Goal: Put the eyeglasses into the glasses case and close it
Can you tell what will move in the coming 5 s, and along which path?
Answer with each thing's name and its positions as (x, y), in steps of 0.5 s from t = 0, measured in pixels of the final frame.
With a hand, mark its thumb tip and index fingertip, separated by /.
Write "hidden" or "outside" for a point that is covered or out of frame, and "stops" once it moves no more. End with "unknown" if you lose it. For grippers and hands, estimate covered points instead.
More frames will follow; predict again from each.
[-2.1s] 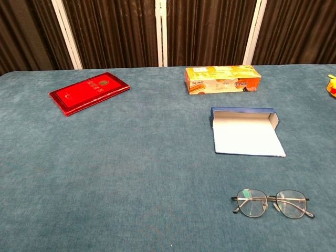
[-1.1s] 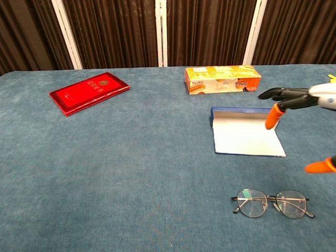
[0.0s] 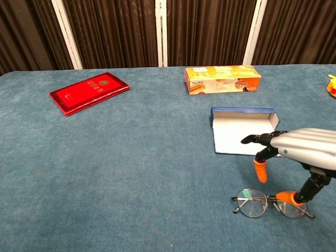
wire-frame eyeglasses: (272, 204) (272, 204) (272, 204) (274, 204) (269, 182) (261, 144) (252, 123) (249, 121) (247, 123) stops
five-fingered robot hand: (277, 196)/(264, 182) (275, 204)/(264, 191) (272, 201)/(265, 192) (271, 199)/(270, 195) (266, 177)/(267, 175) (259, 139)/(259, 137) (248, 119)/(249, 116) (246, 117)/(247, 115) (247, 117)/(240, 99) (243, 124)/(223, 92) (242, 133)/(219, 111)

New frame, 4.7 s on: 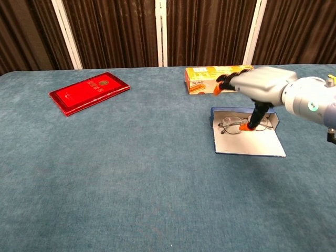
wire-frame eyeglasses: (246, 124) (246, 124) (246, 124) (246, 122) (245, 121) (245, 120) (245, 120) (245, 120) (245, 120) (244, 116) (244, 115)
blue glasses case: (247, 131) (247, 131) (247, 131) (247, 131) (247, 131) (247, 131) (247, 131) (247, 131) (247, 131) (246, 124) (245, 120)
five-fingered robot hand: (239, 128)/(215, 94) (244, 137)/(221, 122) (249, 146)/(226, 132) (252, 143)/(232, 130) (255, 137)/(235, 122) (257, 152)/(229, 123) (251, 159)/(228, 131) (251, 157)/(230, 131) (251, 158)/(231, 133) (250, 146)/(238, 133) (253, 135)/(245, 125)

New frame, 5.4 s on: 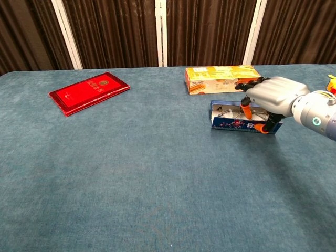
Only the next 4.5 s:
wire-frame eyeglasses: (243, 114) (240, 121) (235, 145) (229, 151) hidden hidden hidden hidden hidden hidden
blue glasses case: (245, 117) (243, 123) (237, 147) (232, 149) (225, 148) stops
five-fingered robot hand: (255, 126)/(250, 119) (249, 133)/(250, 128) (257, 150)/(257, 144) (250, 134)/(250, 130) (243, 137)/(208, 105) (239, 135)/(196, 92) (240, 148)/(195, 107) (241, 161)/(196, 128) (233, 159)/(206, 142) (232, 157)/(207, 141)

